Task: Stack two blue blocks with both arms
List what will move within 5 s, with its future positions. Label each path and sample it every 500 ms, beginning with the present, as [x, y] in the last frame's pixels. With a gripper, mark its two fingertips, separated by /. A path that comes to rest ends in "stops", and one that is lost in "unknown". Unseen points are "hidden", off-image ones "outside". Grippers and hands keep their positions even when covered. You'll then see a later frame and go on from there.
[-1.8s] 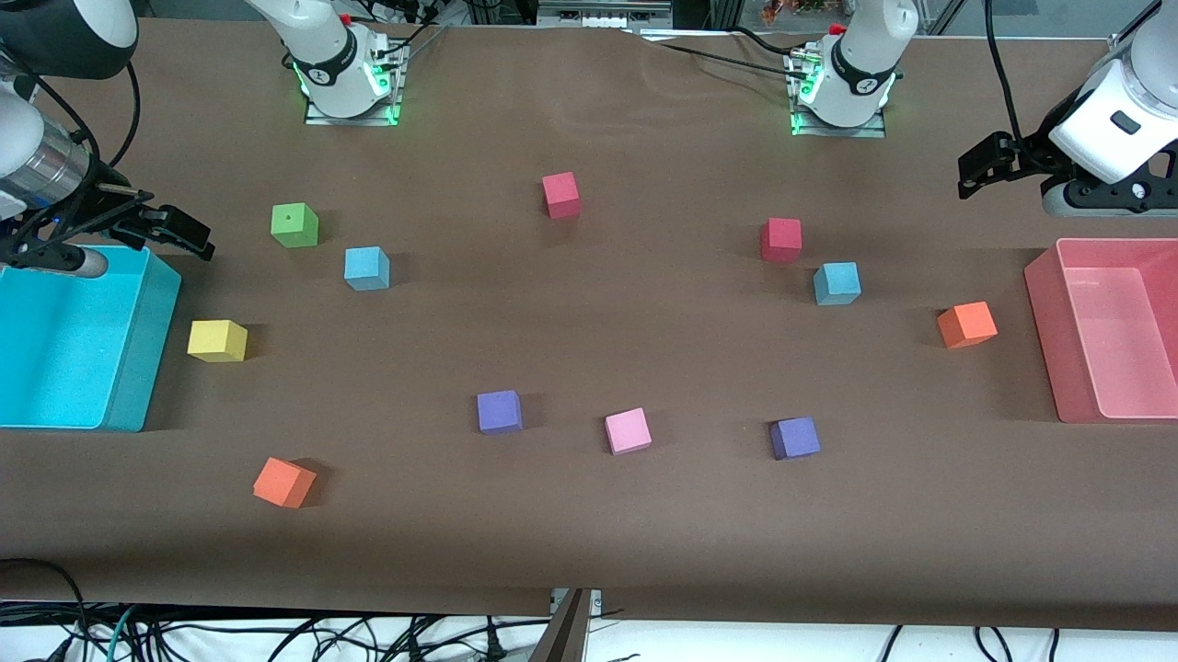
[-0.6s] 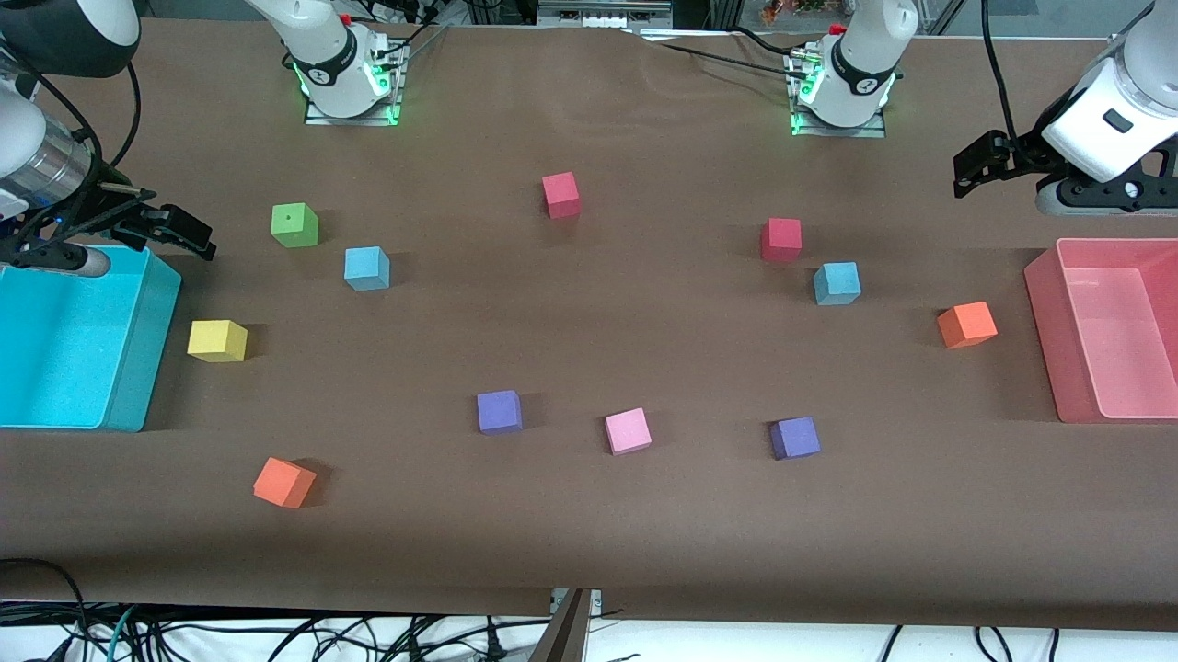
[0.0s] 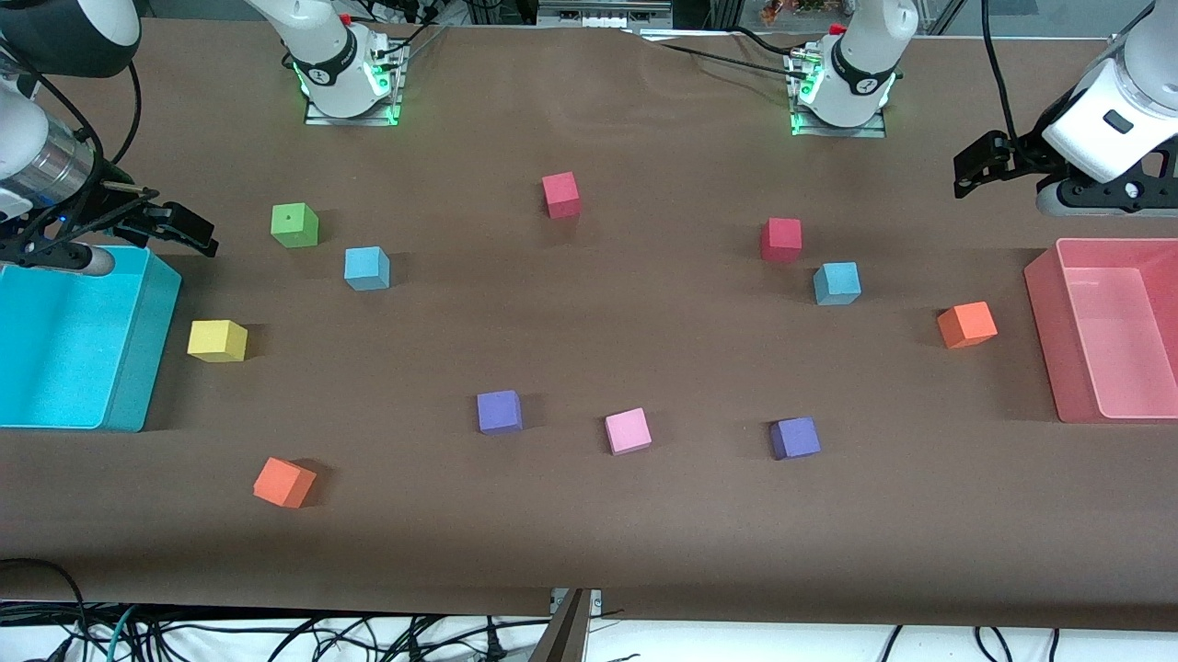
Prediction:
light blue block: [366, 269] [366, 269] [366, 269] [366, 269] [366, 269] [369, 269] [371, 270] [375, 272] [387, 283] [487, 306] [595, 331]
robot's right gripper: [154, 241]/[217, 250] [161, 238]/[224, 246] [188, 230]/[250, 236] [260, 223]/[316, 224] [312, 245]/[362, 243] [340, 263]/[386, 258] [345, 262]/[390, 256] [358, 263]/[386, 259] [341, 270]/[372, 265] [472, 294]/[505, 289] [593, 313]/[623, 313]

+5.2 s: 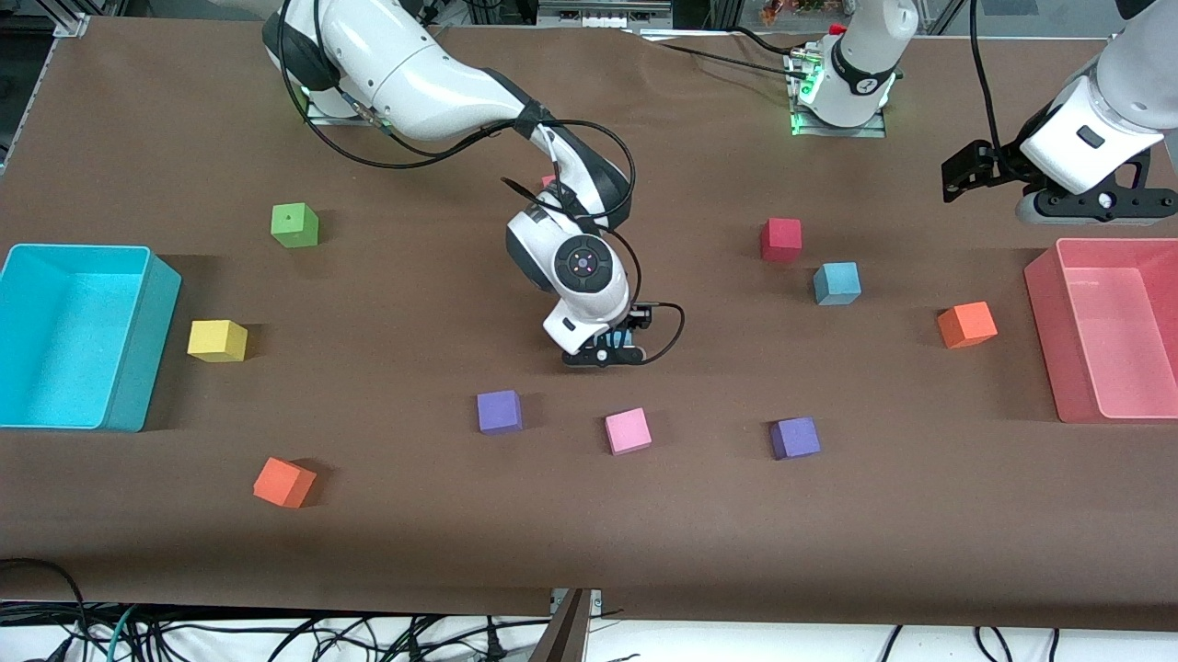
robot's left gripper: [949, 194]/[1022, 195] [945, 196]/[1017, 197] [945, 197]/[1016, 198] [932, 222]/[1001, 222] [918, 240]/[984, 241] [886, 276]/[945, 277] [842, 303]/[892, 305] [830, 290]/[878, 293] [818, 282]/[864, 285] [821, 286]/[850, 288] [816, 294]/[848, 297]
robot's right gripper: [595, 323]/[625, 322] [583, 325]/[630, 324] [560, 317]/[611, 308] [536, 315]/[581, 293] [516, 316]/[556, 288] [528, 327]/[564, 297] [547, 322]/[579, 289] [550, 341]/[577, 304] [551, 356]/[577, 317] [566, 355]/[591, 316] [571, 355]/[595, 316]

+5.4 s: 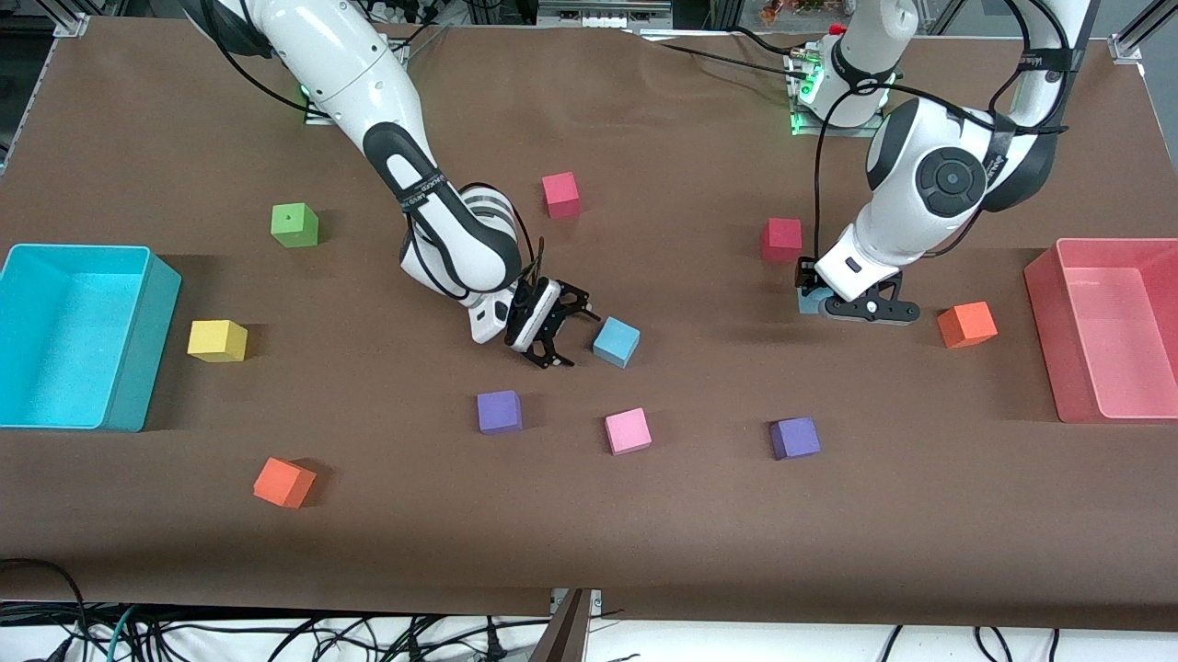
light blue block: [821, 292] hidden hidden hidden hidden hidden hidden [620, 327] stops
robot's left gripper: [806, 289]/[839, 292] [756, 277]/[790, 278] [663, 280]/[697, 279] [630, 302]/[663, 299] [613, 324]/[645, 320] [605, 329]/[636, 326] [596, 330]/[642, 324] [607, 344]/[659, 337] [723, 334]/[781, 325] [865, 254]/[930, 250] [925, 211]/[993, 206]
robot's right gripper: [571, 355]/[594, 315] [572, 348]/[594, 307] [579, 342]/[598, 299] [578, 342]/[597, 300] [578, 342]/[596, 300] [578, 342]/[596, 300] [578, 342]/[596, 300] [573, 332]/[590, 289] [552, 288]/[570, 245] [555, 257]/[571, 225] [531, 227]/[553, 212]

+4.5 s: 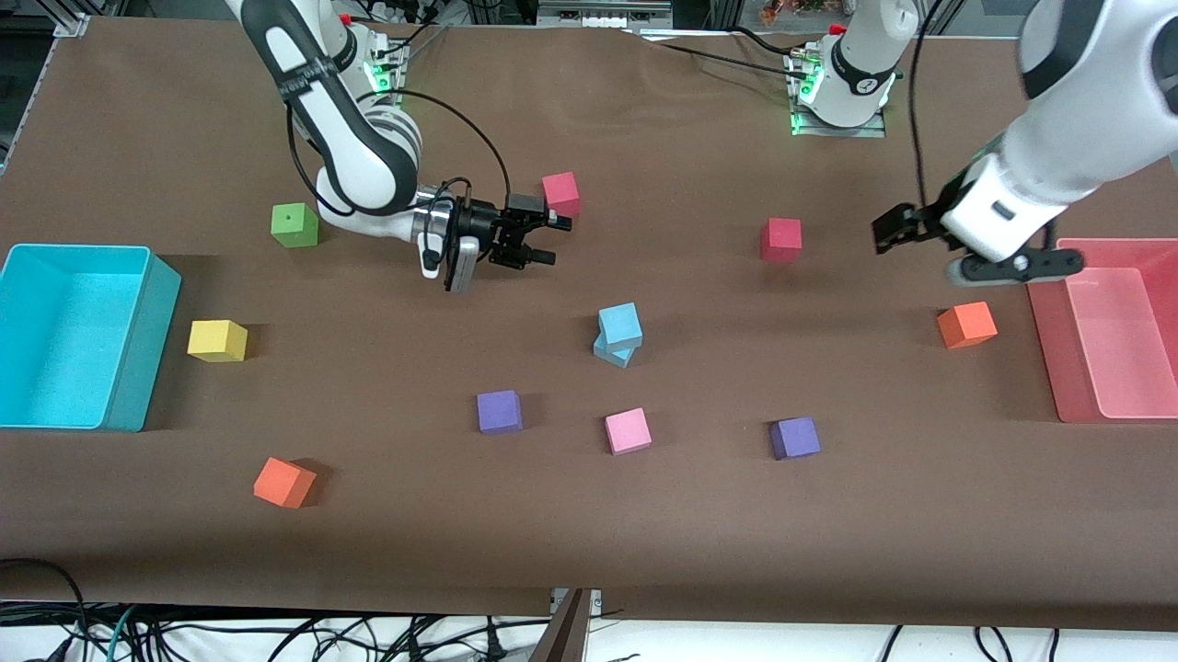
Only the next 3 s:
robot's left gripper: [875, 249]/[940, 244] [926, 209]/[994, 205] [928, 207]/[997, 203] [943, 210]/[1011, 204] stops
robot's right gripper: [555, 255]/[571, 224] [526, 226]/[549, 210] [426, 248]/[464, 230] [276, 281]/[326, 266] [157, 261]/[219, 263] [139, 238]/[203, 254] [107, 226]/[176, 234]

